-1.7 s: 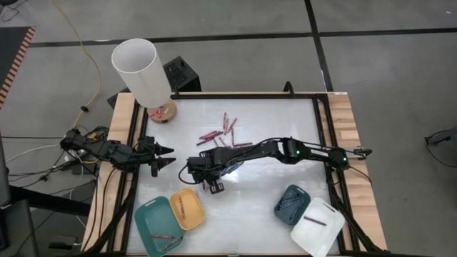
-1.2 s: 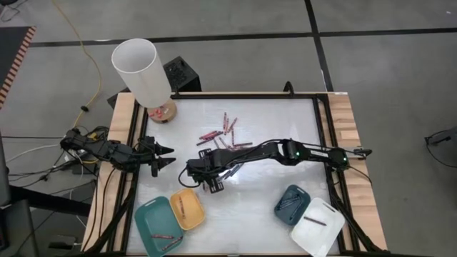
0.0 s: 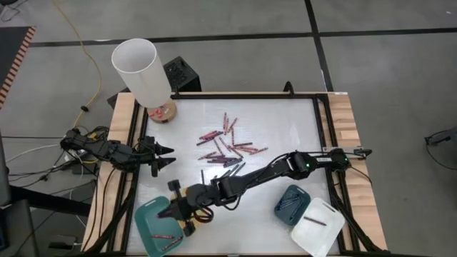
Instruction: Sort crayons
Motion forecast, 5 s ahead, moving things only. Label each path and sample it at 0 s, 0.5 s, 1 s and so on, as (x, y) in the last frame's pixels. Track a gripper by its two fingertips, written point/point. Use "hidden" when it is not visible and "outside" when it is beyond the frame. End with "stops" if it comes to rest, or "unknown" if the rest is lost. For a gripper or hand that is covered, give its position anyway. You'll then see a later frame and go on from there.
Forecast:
pink crayon: (160, 217) (158, 228) (157, 230) (159, 232) (159, 229) (161, 231) (163, 230) (165, 224) (167, 219) (169, 214) (169, 213)
robot's right gripper: (158, 215)/(158, 215) (156, 228)/(156, 228) (156, 228)/(156, 228) (158, 232)/(158, 232) (160, 230)/(160, 230) (161, 232)/(160, 231) (160, 230)/(160, 230) (160, 228)/(158, 224) (166, 210)/(165, 207) (204, 183)/(202, 180) (212, 184)/(210, 181)

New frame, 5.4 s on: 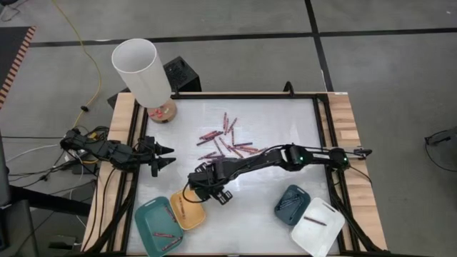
robot's right gripper: (211, 190)/(208, 186) (212, 190)/(208, 184) (211, 186)/(210, 185) (208, 185)/(208, 185) (200, 182)/(200, 182) (176, 198)/(176, 198) (167, 202)/(167, 201) (178, 201)/(178, 201) (180, 202)/(180, 202) (180, 203)/(181, 200) (181, 195)/(181, 191)

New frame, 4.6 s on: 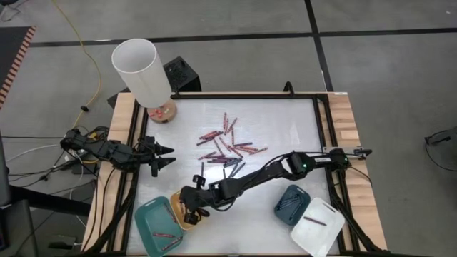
orange crayon: (258, 151) (258, 151) hidden hidden hidden (258, 151) hidden hidden hidden hidden (230, 162)
robot's right gripper: (180, 204)/(181, 200) (189, 188)/(189, 184) (233, 169)/(232, 166) (240, 172)/(239, 169) (255, 162)/(255, 159) (260, 149)/(261, 146) (258, 155)/(258, 145) (263, 156)/(263, 147) (265, 155)/(265, 153) (260, 158)/(260, 157) (237, 163)/(237, 163)

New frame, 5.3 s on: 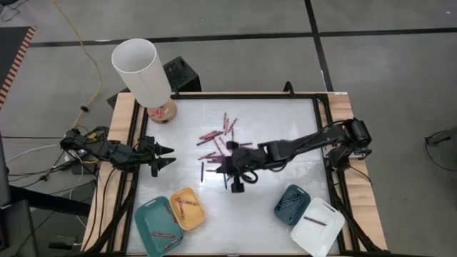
orange crayon: (215, 171) (196, 191) (189, 200) (186, 204) (188, 202) (190, 202) (190, 205) (187, 213) stops
robot's right gripper: (216, 174)/(216, 173) (196, 196)/(196, 195) (186, 207)/(186, 206) (188, 207)/(188, 207) (190, 205)/(190, 205) (192, 205)/(193, 205) (192, 207)/(193, 205) (192, 200)/(193, 197) (225, 179)/(226, 176) (239, 173)/(238, 169) (240, 172)/(239, 169)

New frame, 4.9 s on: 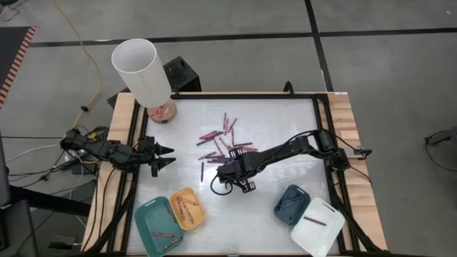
robot's right gripper: (240, 172)/(239, 169) (245, 172)/(244, 169) (245, 172)/(243, 169) (244, 171)/(242, 168) (239, 172)/(235, 166) (239, 171)/(235, 165) (243, 172)/(241, 167) (242, 173)/(241, 172) (250, 179)/(250, 179) (287, 196)/(287, 196) (294, 203)/(294, 203)

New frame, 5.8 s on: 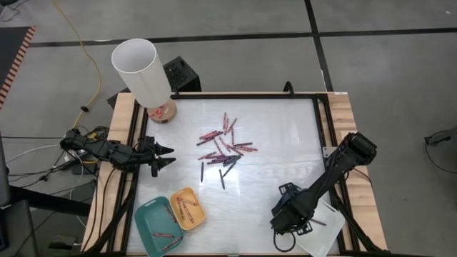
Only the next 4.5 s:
robot's right gripper: (295, 211)/(294, 209) (292, 209)/(292, 205) (260, 170)/(260, 167) (249, 137)/(249, 134) (245, 140)/(245, 137) (247, 146)/(246, 142) (248, 149)/(247, 141) (247, 146)/(247, 141) (247, 146)/(246, 141) (249, 148)/(249, 145)

